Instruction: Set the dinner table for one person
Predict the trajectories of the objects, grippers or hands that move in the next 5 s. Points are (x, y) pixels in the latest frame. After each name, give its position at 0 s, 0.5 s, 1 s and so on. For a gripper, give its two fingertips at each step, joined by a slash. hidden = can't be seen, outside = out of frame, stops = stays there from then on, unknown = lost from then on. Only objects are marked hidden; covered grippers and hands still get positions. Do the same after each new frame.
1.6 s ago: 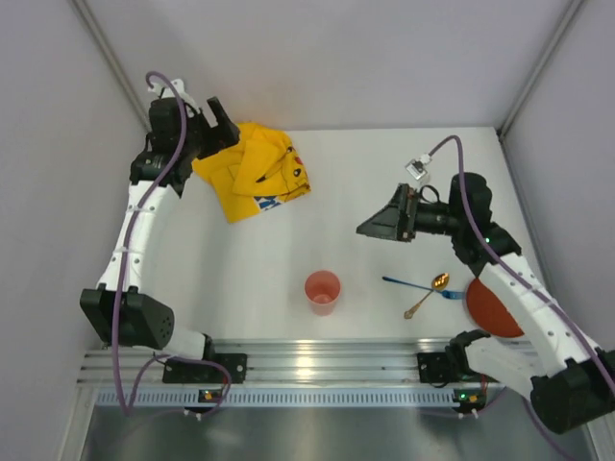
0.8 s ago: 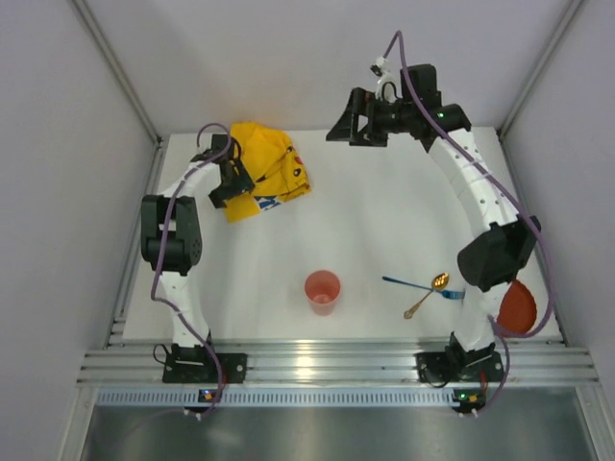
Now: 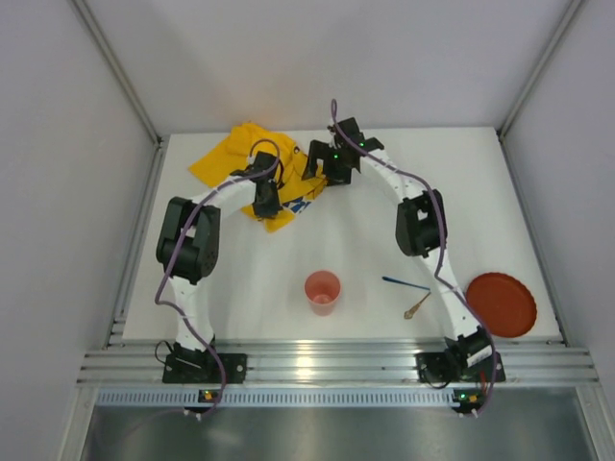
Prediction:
yellow cloth placemat: (261, 174) (289, 184) (316, 195) (322, 197) (321, 200) (315, 207) (328, 209) (344, 211) stops
robot's left gripper: (273, 218)/(273, 218) (280, 232)/(280, 232) (284, 242)/(284, 242) (285, 243)/(285, 243) (286, 251)/(286, 251) (287, 256)/(287, 256) (287, 256)/(287, 256) (273, 252)/(273, 252) (261, 252)/(261, 252) (232, 244)/(260, 234) (292, 250)/(315, 252)
robot's right gripper: (302, 179)/(326, 185) (317, 187)/(317, 187) (376, 217)/(401, 226) (312, 180)/(342, 178) (302, 220)/(326, 216) (315, 226)/(317, 225) (325, 218)/(325, 218) (432, 198)/(433, 198) (417, 215)/(449, 221) (414, 205)/(446, 212) (411, 221)/(444, 229)

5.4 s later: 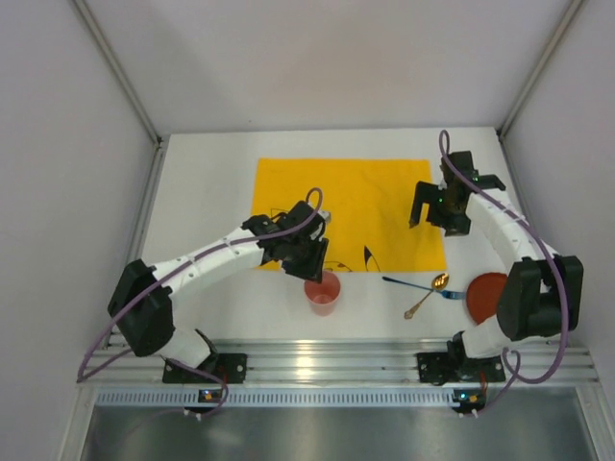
pink cup: (323, 292) (357, 250) (354, 242) (358, 230) (381, 191) (399, 158) (397, 163) stops
robot's left gripper: (310, 278)/(320, 281) (344, 241)/(344, 241) (338, 235)/(339, 236) (338, 233)/(339, 233) (321, 208)/(356, 210) (291, 216)/(326, 215) (294, 216)/(328, 217) (370, 256)/(394, 278) (400, 266)/(416, 290) (422, 282)/(433, 307) (437, 295)/(438, 296)
robot's right gripper: (412, 226)/(445, 233) (355, 214)/(386, 210) (364, 222)/(394, 219) (364, 234)/(379, 234) (375, 201)/(376, 201) (414, 162)/(414, 162) (397, 161)/(427, 168) (476, 164)/(510, 185) (467, 208)/(502, 231) (476, 227)/(515, 250) (478, 237)/(518, 258)

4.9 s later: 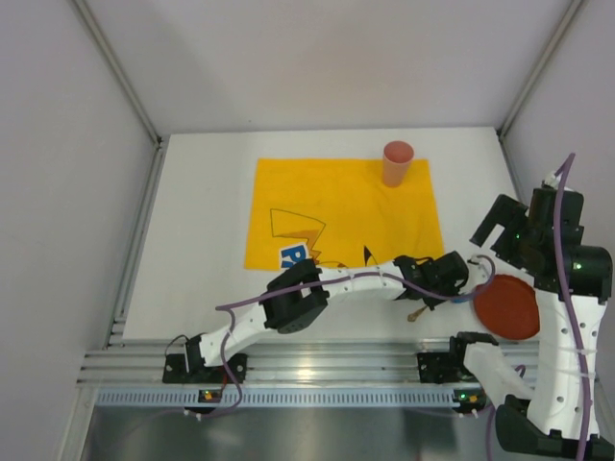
blue fork: (430, 293) (415, 291) (364, 254) (282, 191) (274, 210) stops
gold spoon: (432, 300) (416, 298) (408, 296) (407, 296) (407, 296) (407, 296) (407, 296) (412, 248) (405, 236) (410, 226) (407, 225)
robot's left gripper: (438, 296)/(439, 298) (425, 289)/(426, 290) (381, 252)/(382, 253) (268, 174)/(269, 173) (269, 207)/(280, 207) (261, 206)/(290, 203) (255, 204)/(285, 201) (255, 207)/(285, 203) (254, 203)/(285, 199) (253, 201)/(284, 196) (301, 182)/(334, 187)
robot's right gripper: (478, 236)/(518, 257) (475, 241)/(515, 262) (445, 214)/(477, 234) (447, 233)/(481, 254) (445, 234)/(479, 254) (390, 296)/(418, 303) (403, 292)/(409, 294) (415, 244)/(415, 244) (406, 227)/(407, 227) (402, 216)/(421, 212) (411, 208)/(442, 209)

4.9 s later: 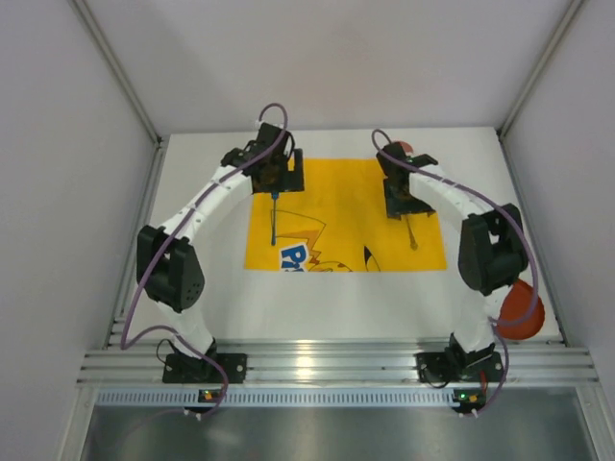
red plate: (508, 306) (508, 306) (508, 306) (505, 306) (489, 233) (468, 220) (449, 215) (432, 211) (405, 211) (351, 203) (333, 207)
robot's left gripper: (267, 190)/(299, 188) (374, 230)/(401, 246) (356, 234)/(383, 249) (351, 234)/(378, 249) (361, 225)/(388, 240) (398, 195)/(426, 210) (411, 203)/(439, 222) (410, 208)/(411, 208) (363, 206)/(365, 206) (311, 202)/(312, 202) (303, 214)/(322, 210)
robot's right gripper: (403, 217)/(429, 213) (468, 248)/(503, 265) (475, 269)/(498, 293) (484, 280)/(485, 281) (473, 221)/(473, 221) (451, 192)/(451, 193) (439, 186)/(439, 187) (431, 183)/(431, 184) (426, 144)/(450, 172) (433, 176)/(462, 200) (437, 190)/(467, 213)

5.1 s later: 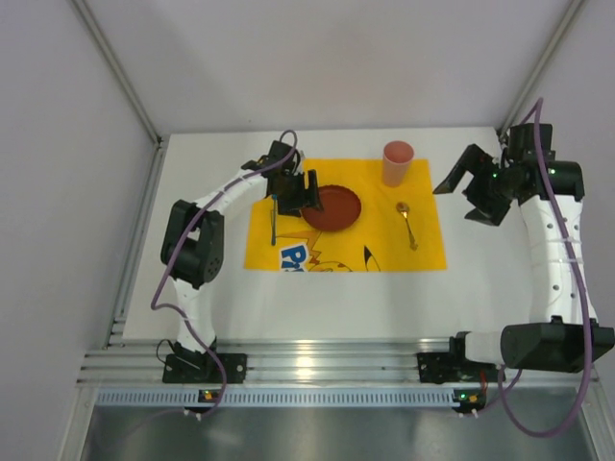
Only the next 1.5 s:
robot's left gripper: (301, 215)/(323, 210) (271, 189)/(302, 184) (226, 213)/(264, 213) (215, 214)/(253, 210)
robot's right gripper: (437, 191)/(467, 215) (432, 185)/(464, 201) (443, 249)/(474, 267) (438, 243)/(467, 259)

